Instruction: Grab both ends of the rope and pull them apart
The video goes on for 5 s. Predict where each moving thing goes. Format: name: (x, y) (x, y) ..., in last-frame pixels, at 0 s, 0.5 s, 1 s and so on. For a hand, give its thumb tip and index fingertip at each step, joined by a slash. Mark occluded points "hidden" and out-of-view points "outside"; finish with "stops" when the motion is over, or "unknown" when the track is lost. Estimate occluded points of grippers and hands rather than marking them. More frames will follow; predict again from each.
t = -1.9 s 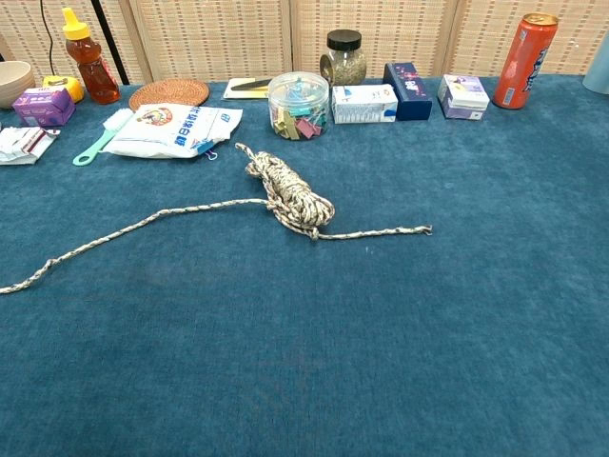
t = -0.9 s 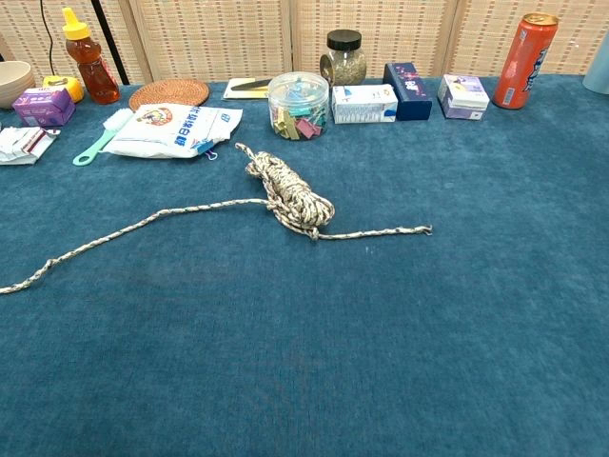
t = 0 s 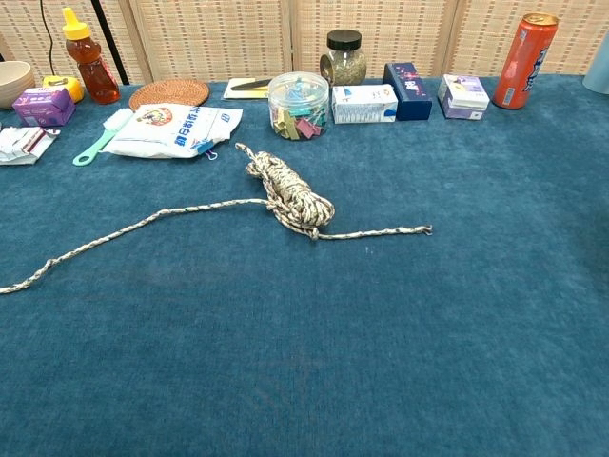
right robot hand: outside (508, 215)/(491, 178) (461, 223)/(449, 198) (429, 231)/(423, 214) (426, 231)/(423, 219) (423, 231)/(420, 220) (420, 230)/(419, 219) (419, 230)/(419, 222) (418, 230)/(418, 223) (418, 230)/(416, 224) (421, 223)/(419, 218)

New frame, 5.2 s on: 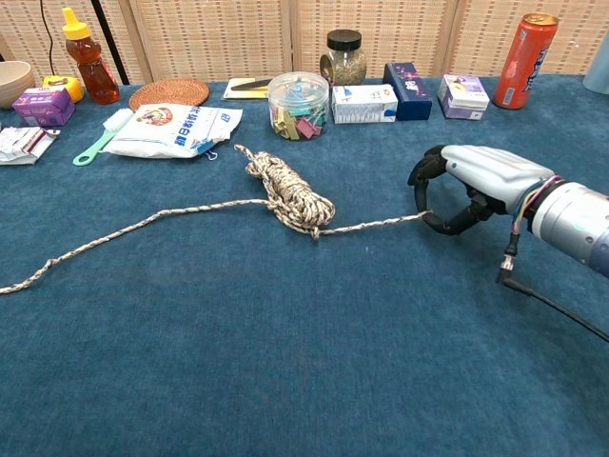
left robot hand: outside outside (0, 224)/(0, 193) (5, 257)/(29, 232) (26, 272)/(55, 248) (42, 269)/(70, 246) (54, 272)/(81, 251) (76, 272)/(103, 257) (84, 272)/(97, 262) stops
right robot hand: (424, 217)/(422, 211) (436, 204)/(434, 199) (440, 207)/(438, 202) (441, 214)/(439, 209) (444, 217)/(442, 212) (445, 219)/(443, 214) (447, 220)/(446, 215) (450, 220)/(449, 214) stops

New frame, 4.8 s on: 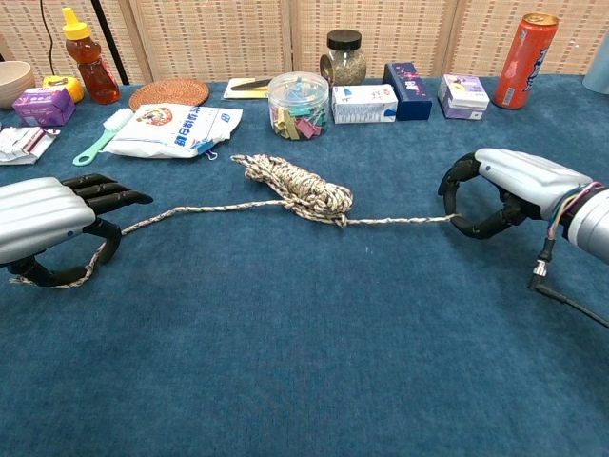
coiled speckled rope: (294, 194) (295, 193) (295, 193) (295, 193) (297, 191) (298, 188) (301, 185) stops
left robot hand: (84, 271)/(102, 262) (84, 268)/(94, 265) (79, 266)/(87, 263) (70, 256)/(77, 252) (56, 232)/(63, 227) (40, 207)/(48, 202) (20, 185)/(27, 180) (0, 164)/(0, 159) outside outside outside
right robot hand: (452, 219)/(450, 213) (454, 218)/(452, 212) (452, 218)/(450, 212) (452, 215)/(450, 209) (465, 205)/(463, 199) (487, 192)/(485, 186) (512, 180)/(510, 174) (548, 167)/(545, 161) (568, 161)/(565, 155) outside outside

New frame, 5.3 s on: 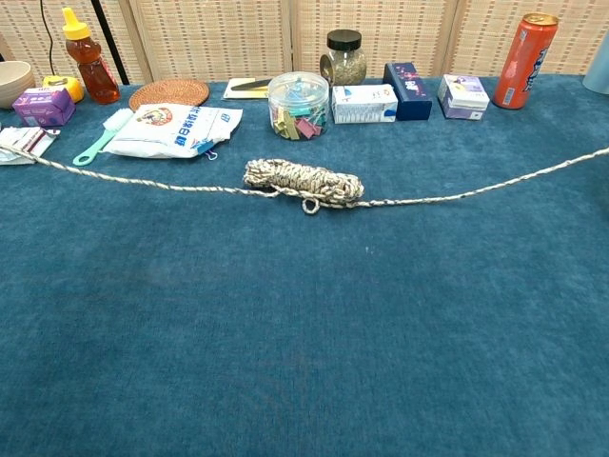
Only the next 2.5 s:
left robot hand: outside outside (37, 135)/(57, 114) (53, 164)/(111, 75) outside outside
right robot hand: outside outside (521, 113)/(511, 104) (482, 129)/(473, 79) (542, 125)/(534, 67) outside

